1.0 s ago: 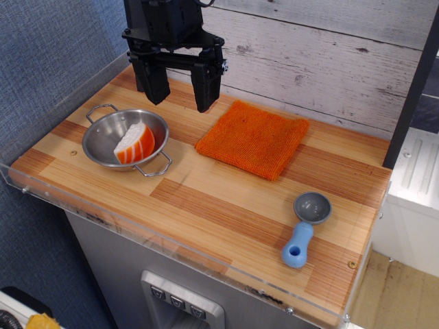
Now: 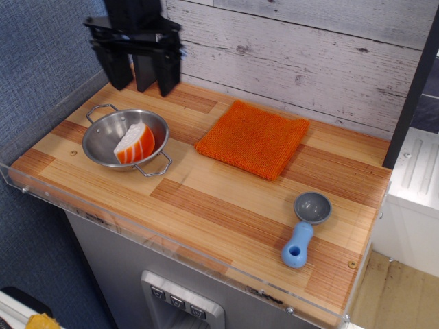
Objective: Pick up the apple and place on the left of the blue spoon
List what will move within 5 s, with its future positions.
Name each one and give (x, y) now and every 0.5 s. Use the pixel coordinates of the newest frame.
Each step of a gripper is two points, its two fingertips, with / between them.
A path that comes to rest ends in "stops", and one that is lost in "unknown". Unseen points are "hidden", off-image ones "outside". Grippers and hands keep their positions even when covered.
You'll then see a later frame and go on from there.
orange and white salmon sushi toy: (134, 143) (134, 143) (134, 143) (137, 145) (136, 146) (133, 141) (129, 119) (169, 119) (205, 146) (208, 184) (221, 210)
black robot gripper: (121, 88)/(165, 95) (103, 104)/(145, 112) (108, 129)/(150, 139) (114, 145)/(155, 154) (120, 149)/(152, 158) (116, 145)/(148, 153) (111, 119)/(145, 126) (150, 119)/(185, 129) (187, 145)/(223, 158) (190, 182)/(225, 197) (203, 208)/(237, 224)

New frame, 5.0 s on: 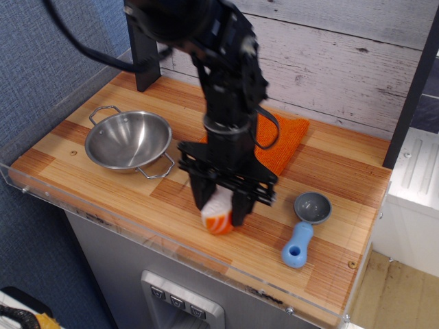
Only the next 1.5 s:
orange and white salmon sushi toy: (221, 210) (232, 202) (243, 194) (247, 191)
black robot gripper: (203, 208)/(237, 224) (206, 200)/(246, 217) (209, 192)/(254, 209) (192, 156)/(242, 170)

